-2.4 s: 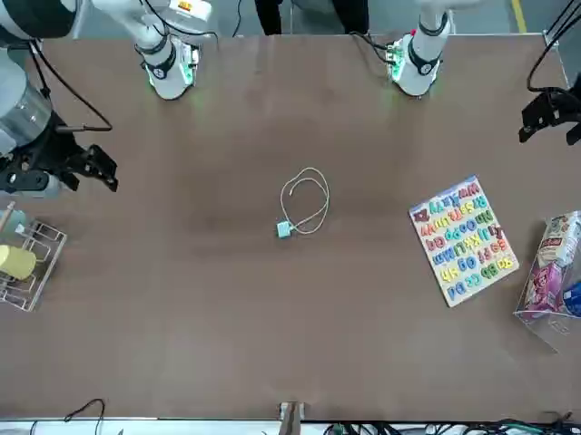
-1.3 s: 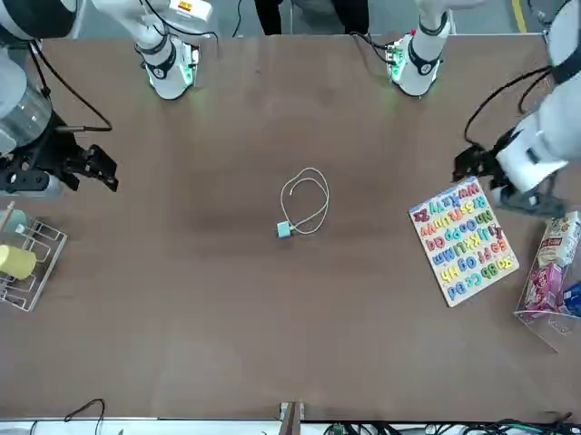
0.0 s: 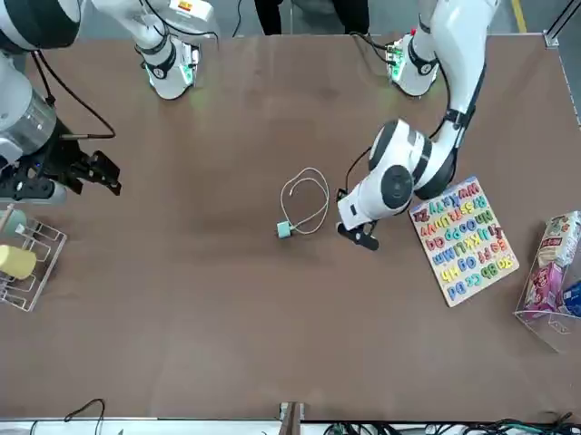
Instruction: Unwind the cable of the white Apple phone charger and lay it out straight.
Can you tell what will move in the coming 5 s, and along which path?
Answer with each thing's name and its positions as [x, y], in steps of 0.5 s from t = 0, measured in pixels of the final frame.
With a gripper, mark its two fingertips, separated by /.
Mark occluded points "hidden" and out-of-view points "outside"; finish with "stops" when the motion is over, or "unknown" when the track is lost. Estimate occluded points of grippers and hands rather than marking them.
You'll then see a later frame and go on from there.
left gripper: [118, 194]/[118, 173] [121, 208]/[123, 194] [133, 231]/[141, 220] [145, 247]/[157, 237] [154, 250]/[167, 239] [156, 250]/[169, 239] [157, 250]/[170, 239] [158, 250]/[171, 239] [160, 248]/[172, 237] [161, 245]/[173, 234] [167, 240]/[178, 230]
right gripper: [342, 230]/[363, 237] [326, 235]/[346, 240] [316, 233]/[335, 237] [310, 230]/[327, 235] [307, 231]/[325, 236] [303, 229]/[319, 233] [301, 227]/[313, 231] [302, 227]/[311, 230] [304, 227]/[311, 230] [307, 226]/[313, 228] [311, 224]/[317, 226]

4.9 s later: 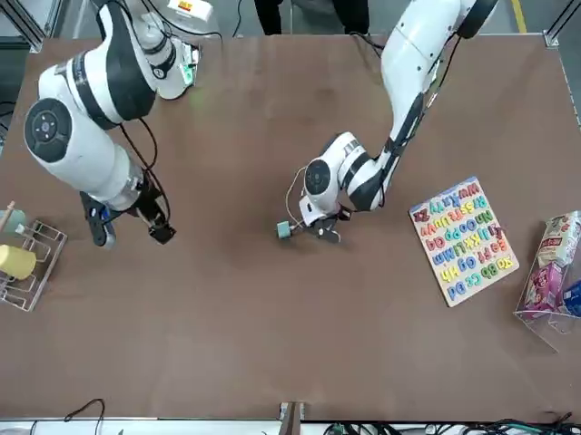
white phone charger with cable: [304, 203] [307, 203] [308, 201] [309, 196] [308, 186] [302, 169] [296, 153] [295, 145] [295, 140] [296, 136] [297, 132]
left gripper: [163, 243]/[174, 232] [178, 234]/[188, 223] [183, 231]/[192, 220] [189, 230]/[197, 220] [191, 231]/[199, 221] [199, 240]/[207, 231] [208, 249]/[215, 241] [242, 247]/[249, 240] [269, 248]/[276, 238] [280, 244]/[294, 240] [278, 240]/[297, 239]
right gripper: [310, 226]/[315, 227] [317, 220]/[322, 222] [323, 215]/[328, 217] [326, 194]/[332, 194] [325, 148]/[330, 146] [316, 101]/[321, 99] [308, 54]/[311, 52] [305, 37]/[309, 35] [304, 29]/[308, 27] [305, 19]/[308, 17] [309, 14]/[312, 12]

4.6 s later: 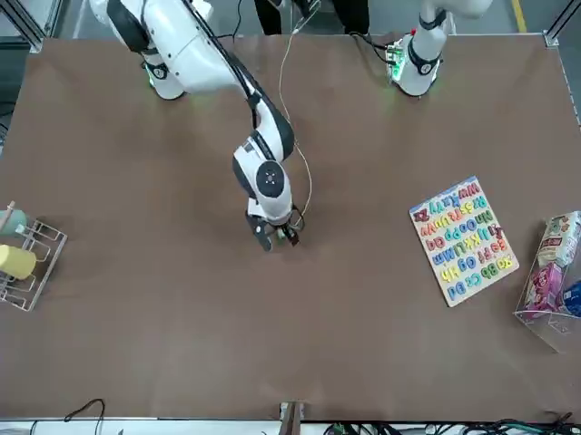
white phone charger with cable: [296, 135] [298, 131] [299, 131] [298, 130] [296, 130] [294, 130] [291, 133] [286, 143] [284, 149] [284, 156] [285, 164]
left gripper: [281, 243]/[297, 240] [277, 239]/[297, 238] [277, 238]/[296, 236] [280, 238]/[291, 233] [280, 237]/[290, 232] [280, 237]/[290, 232] [275, 246]/[285, 242] [262, 271]/[273, 270] [256, 282]/[268, 283] [254, 295]/[266, 296] [252, 309]/[265, 311]
right gripper: [305, 17]/[309, 15] [310, 13]/[313, 11] [314, 14]/[318, 13] [314, 12]/[318, 10] [313, 12]/[317, 10] [313, 12]/[317, 10] [313, 11]/[317, 9] [312, 11]/[316, 9] [312, 18]/[315, 16] [312, 26]/[315, 24] [312, 33]/[316, 31]

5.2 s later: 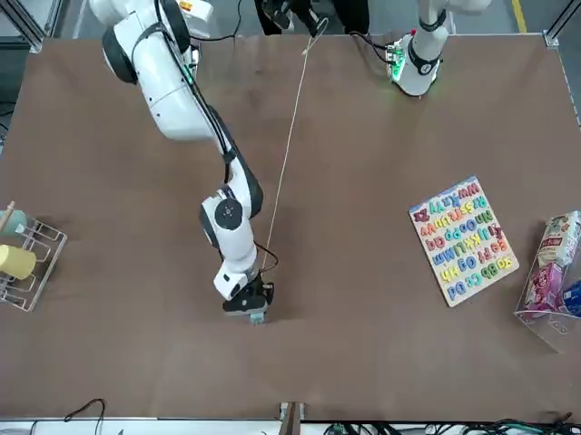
white phone charger with cable: [286, 167] [286, 167] [286, 169] [286, 173] [287, 178] [287, 182] stops
left gripper: [251, 314]/[264, 316] [251, 314]/[264, 315] [251, 310]/[263, 312] [247, 310]/[259, 309] [242, 310]/[254, 308] [238, 311]/[249, 306] [206, 291]/[214, 282] [168, 266]/[172, 253] [129, 241]/[129, 223] [107, 220]/[106, 200] [90, 199]/[87, 178]
right gripper: [312, 35]/[316, 34] [312, 37]/[316, 35] [312, 38]/[317, 35] [315, 47]/[323, 45] [318, 58]/[330, 59] [322, 69]/[337, 72] [357, 99]/[379, 103] [400, 134]/[430, 137] [443, 168]/[480, 172] [465, 163]/[506, 167] [483, 148]/[526, 153]

